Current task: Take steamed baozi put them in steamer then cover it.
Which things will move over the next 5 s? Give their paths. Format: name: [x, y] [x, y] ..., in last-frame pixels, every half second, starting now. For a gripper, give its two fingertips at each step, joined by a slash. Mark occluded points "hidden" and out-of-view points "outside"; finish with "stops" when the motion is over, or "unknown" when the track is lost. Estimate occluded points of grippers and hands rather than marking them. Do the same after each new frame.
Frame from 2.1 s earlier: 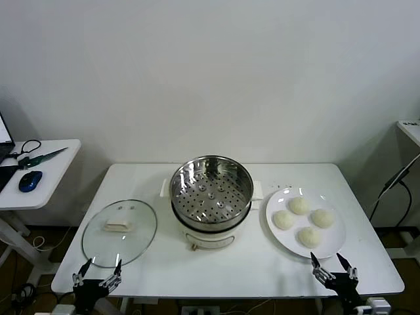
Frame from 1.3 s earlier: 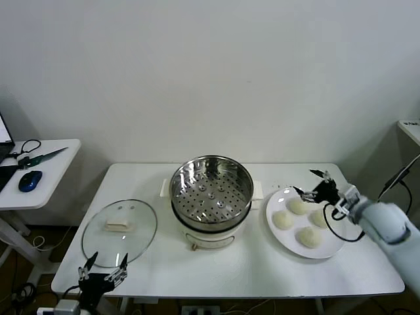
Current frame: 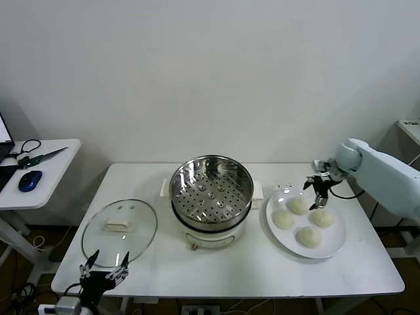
white baozi: [299, 205] [299, 205] [298, 204] [289, 187] [255, 161] [222, 162] [218, 167] [213, 173] [211, 176] stops
robot's right gripper: [304, 201]/[309, 220] [299, 204]/[303, 222] [298, 206]/[301, 221] [288, 184]/[294, 198] [229, 154]/[247, 164] [206, 179]/[225, 182] [205, 180]/[222, 183] [204, 182]/[221, 186] [210, 170]/[233, 176] [274, 161]/[293, 179] [295, 197]/[304, 219]

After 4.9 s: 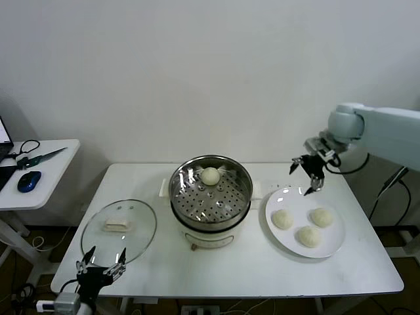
white baozi: [283, 220] [283, 220] [283, 220] [282, 219] [282, 213] [262, 203] [228, 193] [194, 183] [190, 190] stops
robot's right gripper: [294, 191]/[305, 213] [291, 209]/[296, 230] [283, 214]/[287, 234] [282, 216]/[285, 233] [282, 213]/[286, 227] [272, 172]/[277, 188] [215, 165]/[219, 182] [191, 183]/[194, 199] [188, 189]/[191, 205] [202, 176]/[208, 198] [286, 177]/[295, 200]

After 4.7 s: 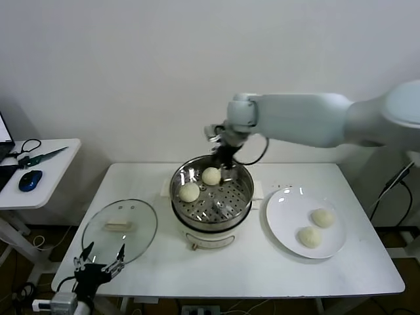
white baozi: [309, 237] [309, 237] [309, 237] [309, 237] [307, 236] [304, 211] [257, 170] [222, 190] [214, 202] [212, 207] [209, 213]
robot's right gripper: [232, 167]/[240, 189] [306, 194]/[314, 218] [314, 223]/[321, 246] [312, 232]/[318, 254] [308, 235]/[312, 253] [302, 207]/[309, 225] [240, 162]/[260, 175] [206, 199]/[228, 203] [201, 217]/[222, 219] [198, 218]/[224, 220] [239, 177]/[264, 187]

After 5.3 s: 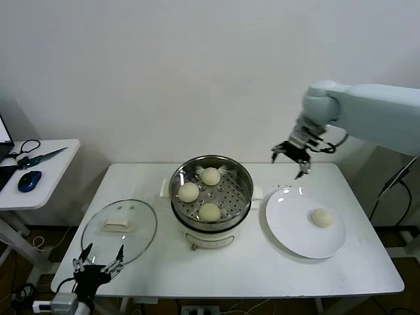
white baozi: [322, 218] [322, 218] [322, 218] [321, 217] [309, 203] [281, 169] [237, 173] [229, 188] [229, 193] stops
robot's left gripper: [96, 255]/[126, 256] [96, 258]/[126, 258] [95, 261]/[125, 261] [95, 261]/[125, 262] [95, 259]/[125, 260] [97, 256]/[127, 257] [95, 254]/[126, 255] [95, 257]/[126, 257] [95, 256]/[125, 257] [94, 256]/[124, 256] [94, 247]/[124, 248]
robot's right gripper: [285, 172]/[305, 191] [321, 197]/[332, 219] [324, 211]/[331, 232] [320, 216]/[326, 235] [320, 210]/[325, 227] [281, 164]/[287, 183] [229, 170]/[234, 190] [229, 188]/[233, 207] [230, 190]/[234, 209] [228, 177]/[232, 200] [235, 129]/[225, 151]

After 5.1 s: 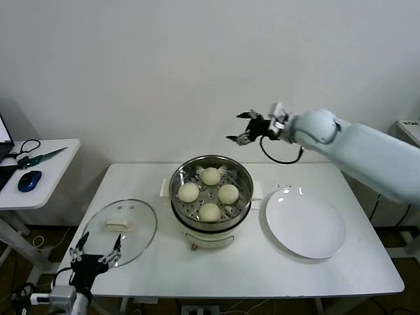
glass lid with white handle: [119, 233] [119, 233] [119, 233] [119, 233] [119, 233] [119, 233] [119, 233] [118, 232] [113, 228] [112, 211] [125, 182]
robot's left gripper: [92, 244]/[123, 245] [87, 234]/[118, 238] [73, 231]/[105, 239] [90, 231]/[105, 244] [113, 233]/[119, 246] [118, 226]/[122, 239] [115, 221]/[118, 234] [116, 225]/[118, 232] [114, 228]/[115, 229] [97, 204]/[98, 205] [116, 175]/[118, 177]
robot's right gripper: [247, 125]/[234, 145] [302, 144]/[281, 156] [338, 214]/[314, 219] [340, 240]/[314, 241] [340, 247]/[313, 247] [347, 251]/[318, 251] [347, 251]/[318, 250] [347, 249]/[318, 248] [346, 246]/[317, 245] [345, 243]/[315, 243] [340, 240]/[311, 240]

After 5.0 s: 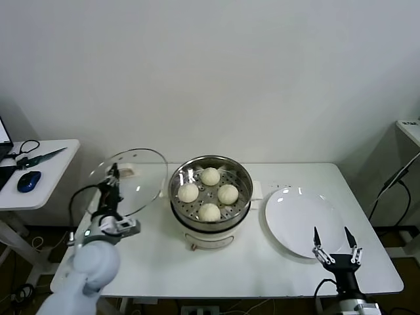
glass lid with white handle: [125, 182] [177, 173] [219, 178] [217, 185] [209, 187] stops
robot's left gripper: [116, 175]/[118, 177] [168, 164]/[168, 165] [211, 168]/[211, 169] [214, 174]/[215, 176] [207, 178]/[207, 179] [207, 178]/[207, 179] [210, 178]/[210, 180] [210, 180]/[210, 182] [210, 178]/[211, 188] [199, 170]/[212, 190] [161, 181]/[189, 195]
robot's right gripper: [340, 240]/[311, 240] [334, 237]/[306, 237] [334, 236]/[306, 236] [337, 237]/[309, 236] [339, 237]/[310, 236] [337, 238]/[308, 237] [337, 239]/[308, 238] [336, 238]/[307, 237] [332, 235]/[304, 235] [328, 237]/[300, 237] [326, 236]/[299, 236]

